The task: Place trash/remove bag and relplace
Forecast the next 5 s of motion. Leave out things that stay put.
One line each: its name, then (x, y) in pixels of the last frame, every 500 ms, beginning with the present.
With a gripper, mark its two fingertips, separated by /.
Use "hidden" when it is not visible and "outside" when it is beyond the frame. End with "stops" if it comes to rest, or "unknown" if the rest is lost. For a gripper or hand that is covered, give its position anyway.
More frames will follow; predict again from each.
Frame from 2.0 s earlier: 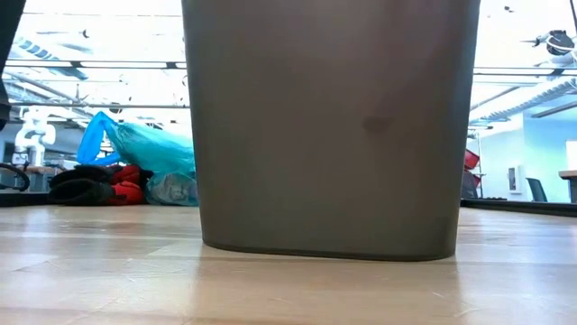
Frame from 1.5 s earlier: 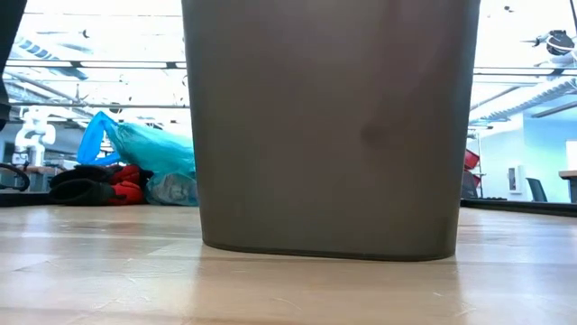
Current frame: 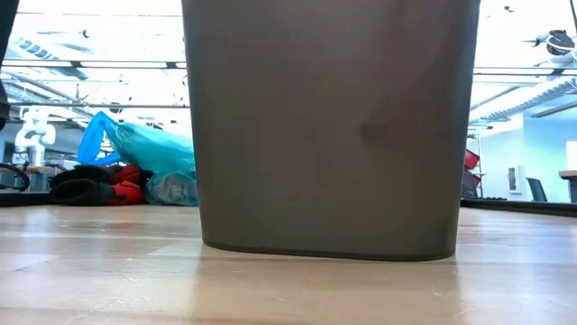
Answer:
dark gray trash bin: (330, 125) (362, 126) (395, 128) (374, 131) (354, 135) (337, 137) (337, 137) (337, 137) (338, 137) (340, 139) (343, 140)
robot's left gripper: (295, 40)/(295, 40) (294, 32)/(294, 32) (283, 31)/(283, 31) (283, 30)/(283, 30) (283, 28)/(283, 28) (277, 20)/(277, 20) outside outside outside outside outside
robot's right gripper: outside (429, 5)/(430, 5) outside (491, 4)/(491, 4) outside outside outside outside outside outside outside

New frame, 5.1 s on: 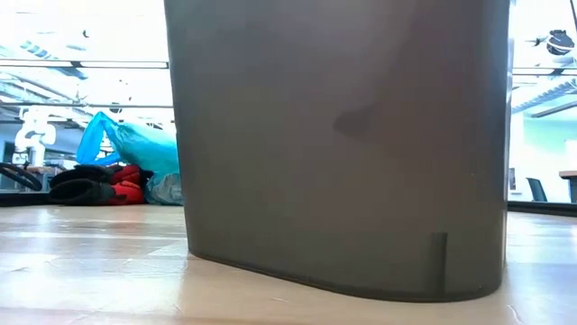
dark gray trash bin: (343, 140) (343, 140) (343, 140) (343, 140) (343, 140) (343, 140) (343, 140) (341, 139) (335, 136) (360, 135) (384, 133)
white trash bag with blue trim: hidden hidden hidden hidden hidden hidden hidden (519, 8) (527, 23) hidden hidden
robot's right gripper: outside outside outside outside outside outside outside (541, 13)/(541, 13) (549, 46)/(549, 46) outside outside

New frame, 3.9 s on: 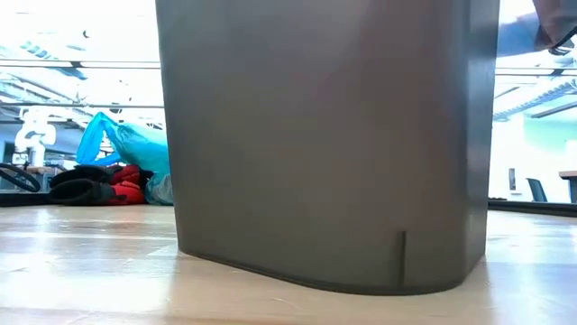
dark gray trash bin: (330, 136) (355, 135) (379, 133) (404, 132) (370, 130) (336, 129) (309, 127) stops
white trash bag with blue trim: (527, 23) hidden hidden hidden hidden hidden (469, 11) stops
robot's right gripper: (547, 54)/(547, 54) outside outside outside outside outside outside outside outside outside outside

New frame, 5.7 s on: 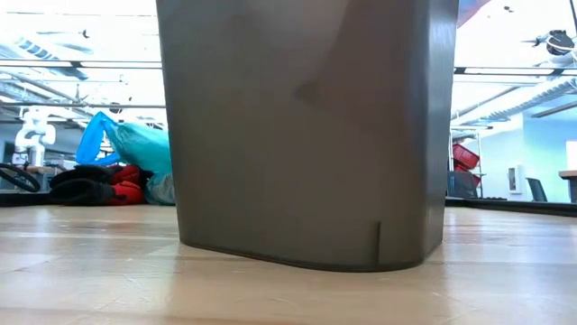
white trash bag with blue trim: (466, 8) (466, 8) (466, 8) (466, 8) (466, 8) (466, 8) (467, 10) (468, 14) (468, 14) (477, 13) (481, 12)
robot's left gripper: outside outside (242, 9)/(242, 9) outside (312, 49)/(312, 49) (283, 17)/(283, 17) (243, 0)/(243, 0) (240, 23)/(240, 23) (250, 18)/(250, 18) (269, 32)/(269, 32) (265, 38)/(265, 38)
robot's right gripper: outside outside outside outside outside outside (313, 13)/(313, 13) (314, 50)/(314, 50) (316, 82)/(316, 82) (315, 84)/(315, 84) (317, 74)/(317, 74)

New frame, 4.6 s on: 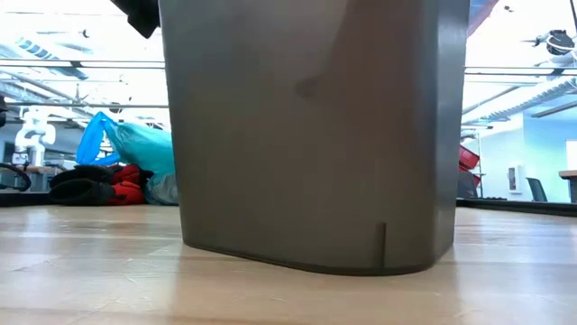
dark gray trash bin: (316, 129) (319, 129) (319, 129) (319, 129) (319, 129) (319, 129) (319, 129) (319, 129) (319, 129) (280, 127) (270, 126)
white trash bag with blue trim: (479, 13) (481, 12) (481, 12) (481, 11) (481, 11) (481, 11) (481, 11) (491, 17) (489, 14) (462, 39) (436, 56)
robot's left gripper: (270, 39)/(270, 39) (244, 44)/(244, 44) (202, 17)/(202, 17) (176, 61)/(176, 61) outside (143, 36)/(143, 36) (160, 46)/(160, 46) (171, 44)/(171, 44) (171, 47)/(171, 47) (173, 49)/(173, 49) (188, 60)/(188, 60)
robot's right gripper: (316, 84)/(316, 84) (318, 69)/(318, 69) (321, 63)/(321, 63) (321, 63)/(321, 63) (337, 50)/(337, 50) outside outside (512, 9)/(512, 9) outside (481, 78)/(481, 78) (440, 134)/(440, 135)

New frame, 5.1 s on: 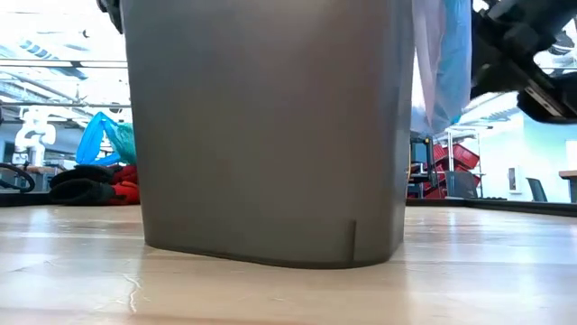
dark gray trash bin: (270, 126) (258, 126) (258, 126) (256, 126) (261, 126) (275, 126) (282, 124) (289, 123) (276, 121) (287, 123) (287, 123)
white trash bag with blue trim: (431, 59) (419, 59) (419, 59) (417, 59) (421, 57) (425, 54) (412, 52) (398, 50) (383, 59) (392, 59) (392, 54)
robot's left gripper: (191, 62)/(191, 62) (178, 115)/(178, 115) (232, 23)/(232, 23) (247, 55)/(247, 55) (253, 73)/(253, 73) (251, 55)/(251, 55) (202, 5)/(202, 5) (211, 55)/(211, 55) (212, 80)/(212, 80) (219, 78)/(219, 78) (222, 38)/(222, 38)
robot's right gripper: (430, 124)/(430, 125) (425, 45)/(425, 45) outside outside outside (404, 43)/(404, 43) (398, 35)/(398, 35) (399, 59)/(399, 59) (401, 95)/(401, 95) outside outside

